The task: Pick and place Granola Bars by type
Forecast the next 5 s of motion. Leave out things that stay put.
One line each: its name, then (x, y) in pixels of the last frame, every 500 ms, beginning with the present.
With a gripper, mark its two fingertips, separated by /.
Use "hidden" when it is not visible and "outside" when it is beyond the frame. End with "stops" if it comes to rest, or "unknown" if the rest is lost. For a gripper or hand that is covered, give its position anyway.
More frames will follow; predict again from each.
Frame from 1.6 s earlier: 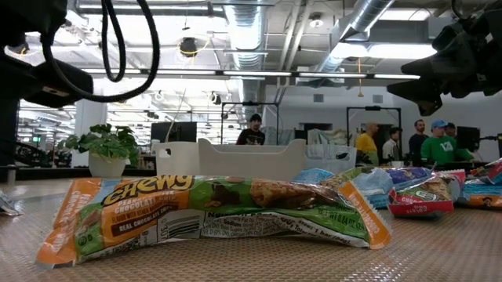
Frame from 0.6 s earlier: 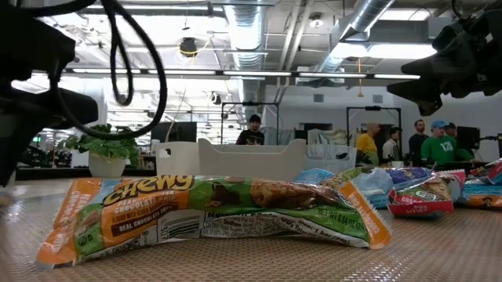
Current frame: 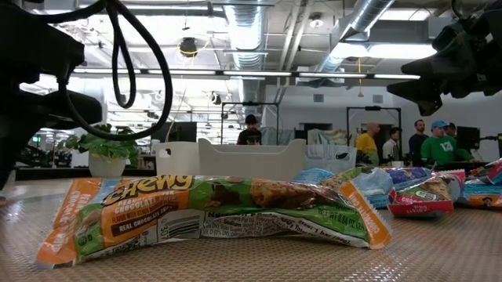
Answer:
blue and orange granola bar: (0, 202) (87, 112) (173, 22) hidden (265, 24) (263, 45) (282, 72) (294, 110) hidden hidden hidden
robot's left gripper: outside outside outside outside (270, 29)/(271, 28) (258, 46)/(259, 46) (280, 74)/(280, 74) (294, 113)/(294, 114) (296, 125)/(295, 127) (297, 121)/(294, 128) (311, 89)/(310, 92)

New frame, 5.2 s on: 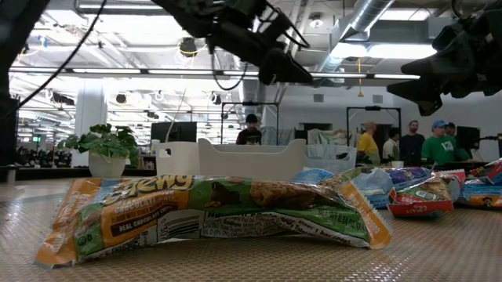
green and orange Chewy granola bar: (212, 213) (212, 213) (212, 213) (212, 213) (212, 213) (212, 213) (212, 213) (212, 213) (213, 210) (216, 205) (256, 187)
robot's left gripper: (310, 77)/(311, 80) (274, 70)/(273, 69) (222, 92)/(211, 85) (142, 102)/(116, 92) (125, 100)/(83, 91) (149, 73)/(83, 46) (216, 102)/(210, 78) (218, 162)/(217, 150) (229, 213)/(230, 217) (230, 213)/(231, 223) (231, 221)/(231, 221)

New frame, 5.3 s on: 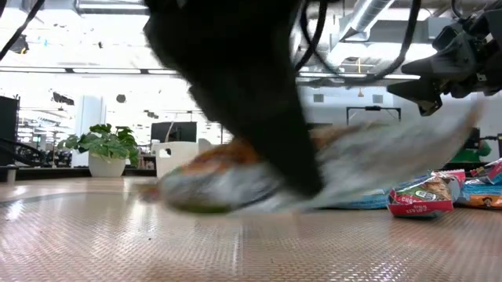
green and orange Chewy granola bar: (312, 166) hidden hidden (349, 33) (285, 66) (276, 84) (284, 110) (285, 137) hidden hidden hidden
robot's left gripper: (305, 190)/(308, 190) outside outside (344, 42)/(346, 41) (280, 65)/(282, 65) (272, 84)/(273, 84) (292, 108)/(292, 109) (298, 134)/(297, 135) (302, 134)/(300, 139) (303, 132)/(300, 139) (290, 121)/(288, 126)

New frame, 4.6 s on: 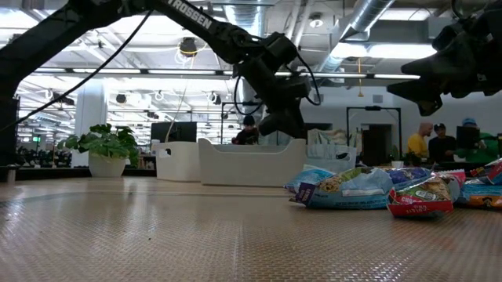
robot's left gripper: (304, 130)/(301, 137) (281, 121)/(278, 126) (225, 127)/(222, 130) (188, 132)/(184, 135) (161, 142)/(158, 144) (145, 144)/(143, 143) (143, 117)/(140, 116) (141, 96)/(139, 91) stops

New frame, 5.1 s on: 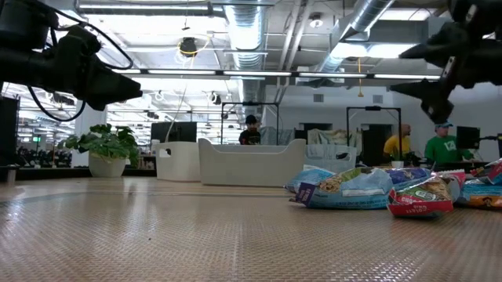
blue and orange granola bar: (497, 184) (497, 184) (497, 184) (497, 184) (497, 184) (497, 184) (497, 184) (421, 162) (379, 131) (349, 99) (330, 90)
robot's right gripper: (397, 61)/(390, 89) (382, 80)/(381, 102) (394, 111)/(399, 126) (480, 135)/(484, 134) outside outside outside (425, 175)/(428, 175) (331, 101)/(333, 103) (324, 81)/(326, 82) (328, 99)/(330, 100)

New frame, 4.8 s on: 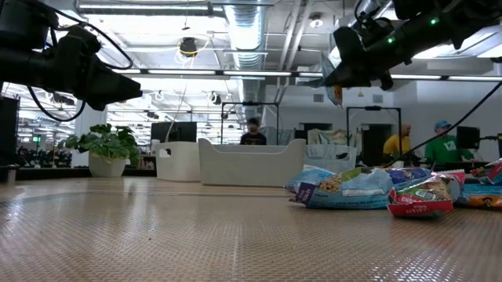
blue and orange granola bar: (331, 80) (328, 104) (326, 129) (323, 154) hidden hidden hidden hidden hidden hidden hidden
blue and red granola bar: (494, 172) (494, 172) (494, 172) (494, 172) (494, 172) (494, 172) (494, 172) (494, 172) (493, 172) (481, 172) (434, 152)
robot's right gripper: (324, 84)/(327, 85) (316, 116)/(319, 116) (323, 142)/(326, 141) (315, 143)/(324, 140) (303, 116)/(309, 118) (363, 114)/(357, 121) (481, 132)/(452, 134) outside/(479, 159) outside/(467, 172) outside/(474, 196) (449, 186)/(449, 186)

